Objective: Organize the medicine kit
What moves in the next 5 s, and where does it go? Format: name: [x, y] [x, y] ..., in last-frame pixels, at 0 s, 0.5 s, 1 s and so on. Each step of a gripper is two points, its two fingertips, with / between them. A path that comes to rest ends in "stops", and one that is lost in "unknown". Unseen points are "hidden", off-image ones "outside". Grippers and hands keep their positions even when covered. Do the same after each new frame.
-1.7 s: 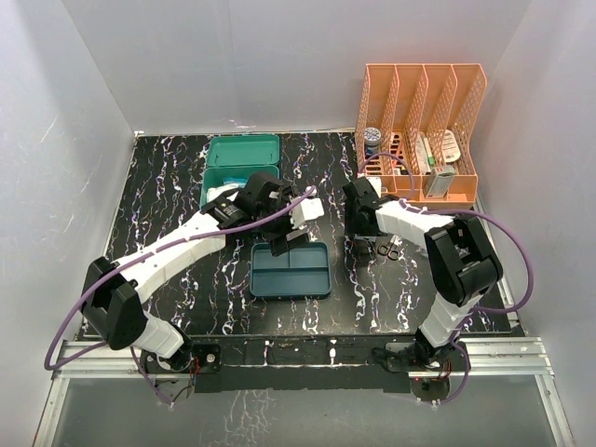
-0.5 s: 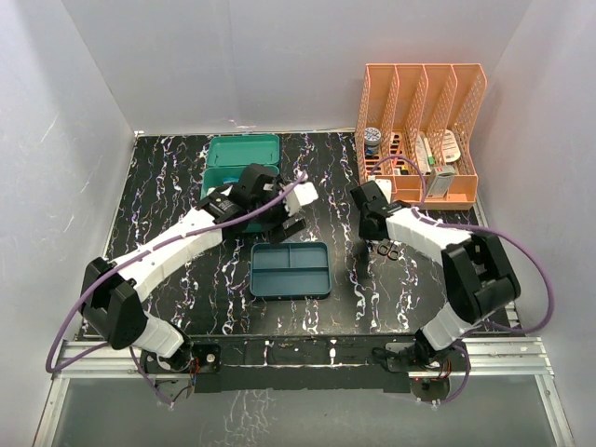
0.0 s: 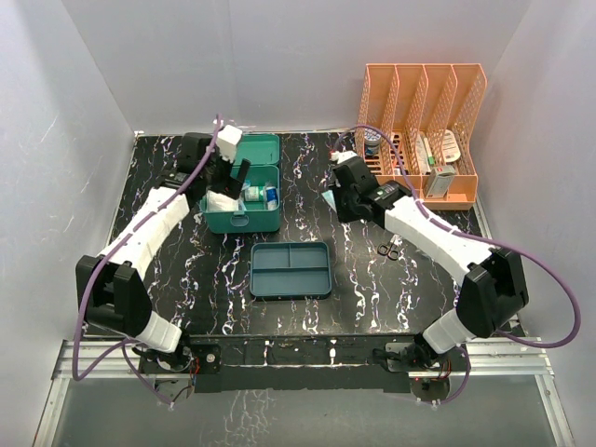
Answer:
white and light-blue flat packet: [333, 199] [319, 223] [305, 243] [305, 249] [305, 255] [305, 258] stops
robot's right gripper: [340, 215]/[341, 214] [312, 226]/[313, 225] [322, 247]/[322, 245] [319, 251]/[319, 249] [318, 256]/[318, 254] [318, 258]/[318, 257] [317, 259]/[317, 247] [316, 249]/[318, 232] [363, 185]/[393, 181] [375, 209]/[400, 219] [383, 227]/[404, 235]

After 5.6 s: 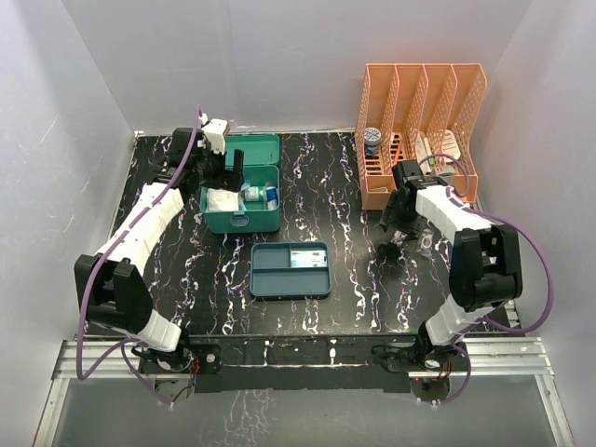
black-handled scissors: [391, 245] [391, 245] [391, 245] [391, 245] [391, 245] [391, 245] [392, 247] [392, 251] [391, 253] [385, 251] [363, 241]
robot's right gripper: [388, 231]/[406, 238] [387, 237]/[402, 243] [386, 242]/[400, 248] [387, 243]/[400, 248] [387, 243]/[400, 248] [388, 245]/[400, 249] [389, 249]/[401, 253] [391, 255]/[398, 257] [390, 256]/[398, 258] [387, 252]/[394, 254] [356, 237]/[364, 237]

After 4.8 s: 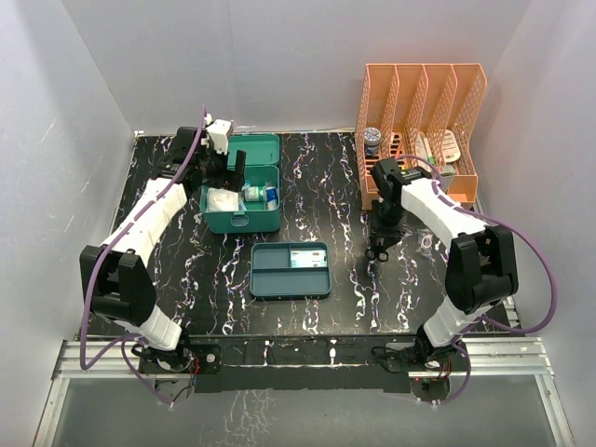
black-handled scissors: [379, 246] [342, 236] [316, 235] [296, 250] [294, 270] [297, 277] [295, 279] [294, 282] stops
robot's right gripper: [374, 247]/[382, 248] [337, 240]/[344, 239] [309, 240]/[315, 235] [298, 251]/[301, 244] [305, 274]/[306, 266] [304, 279]/[305, 271] [301, 282]/[302, 275] [300, 284]/[300, 277] [301, 286]/[301, 276] [293, 258]/[298, 244] [400, 184]/[435, 189]

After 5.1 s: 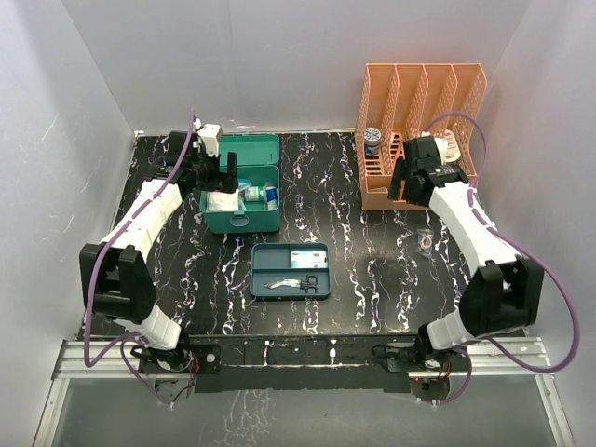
small clear bag with tape roll: [426, 242] [426, 242] [426, 242] [426, 243] [426, 244] [426, 245] [396, 227] [336, 221] [298, 255] hidden hidden
robot's right gripper: [401, 198]/[434, 204] [404, 239]/[432, 248] [418, 237]/[440, 244] [418, 242]/[434, 247] [423, 245]/[430, 247] [427, 249]/[430, 250] [411, 223]/[415, 224] [311, 226]/[314, 224] [291, 254]/[292, 251] [284, 255]/[285, 251] [278, 257]/[279, 254]

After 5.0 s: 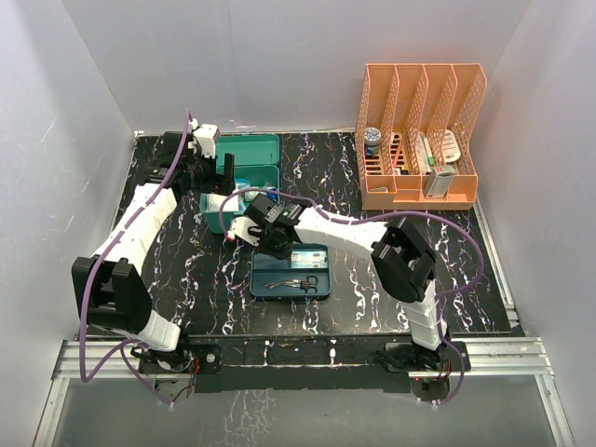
white and light-blue flat packet: [309, 259] [309, 259] [309, 259] [309, 259] [309, 259] [309, 259] [309, 259] [309, 259] [309, 259] [310, 255] [319, 229]
black-handled scissors: [293, 284] [293, 284] [293, 284] [293, 284] [293, 284] [293, 284] [293, 284] [293, 284] [293, 283] [295, 279] [304, 254]
small clear bag with tape roll: hidden hidden [271, 254] [271, 254] [271, 254] [271, 254] [271, 254] [270, 255] [270, 257] [270, 256] [276, 232]
dark teal divided tray: [291, 271] [291, 271] [291, 271] [291, 271] [291, 271] [291, 271] [291, 271] [291, 271] [291, 271] [291, 267] [300, 243]
robot's left gripper: [204, 181]/[235, 186] [204, 182]/[235, 187] [210, 183]/[238, 193] [277, 213]/[287, 241] [281, 245]/[279, 272] [284, 250]/[284, 270] [283, 257]/[284, 275] [284, 260]/[285, 276] [285, 266]/[286, 274] [286, 271]/[286, 273] [292, 247]/[292, 249]
robot's right gripper: [279, 257]/[279, 254] [275, 260]/[277, 251] [271, 234]/[286, 207] [364, 144]/[404, 143] [368, 156]/[407, 158] [368, 160]/[407, 162] [364, 163]/[403, 164] [363, 163]/[402, 163] [363, 163]/[402, 163] [365, 164]/[403, 165] [368, 168]/[406, 169]

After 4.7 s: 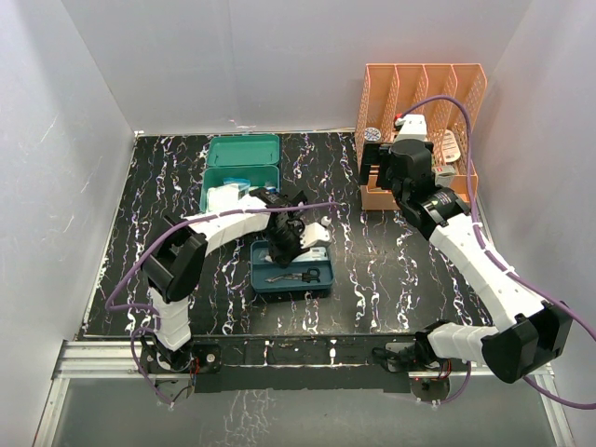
white and light-blue flat packet: [310, 253] [324, 217] [313, 196] [282, 179] [262, 171] [259, 179] [258, 186] stops
black-handled scissors: [295, 277] [309, 242] [296, 220] [266, 202] [245, 194] [242, 202] [241, 209] stops
small clear bag with tape roll: [270, 255] [278, 220] [268, 199] [241, 182] [223, 174] [219, 182] [219, 189] stops
dark teal divided tray: [292, 265] [304, 231] [292, 209] [263, 192] [243, 183] [240, 190] [238, 196] stops
robot's left gripper: [286, 267]/[286, 268] [300, 233]/[300, 234] [284, 211]/[284, 212] [257, 185]/[257, 187] [237, 180]/[237, 181] [236, 192]/[236, 193] [236, 200]/[235, 203] [238, 183]/[239, 196] [233, 140]/[248, 163] [160, 121]/[186, 127] [170, 146]/[192, 146]
robot's right gripper: [365, 165]/[403, 166] [369, 167]/[407, 169] [375, 164]/[413, 168] [375, 167]/[413, 171] [375, 168]/[413, 173] [374, 169]/[412, 173] [373, 169]/[411, 173] [372, 170]/[409, 174] [355, 163]/[391, 163] [315, 135]/[346, 135] [295, 145]/[322, 147]

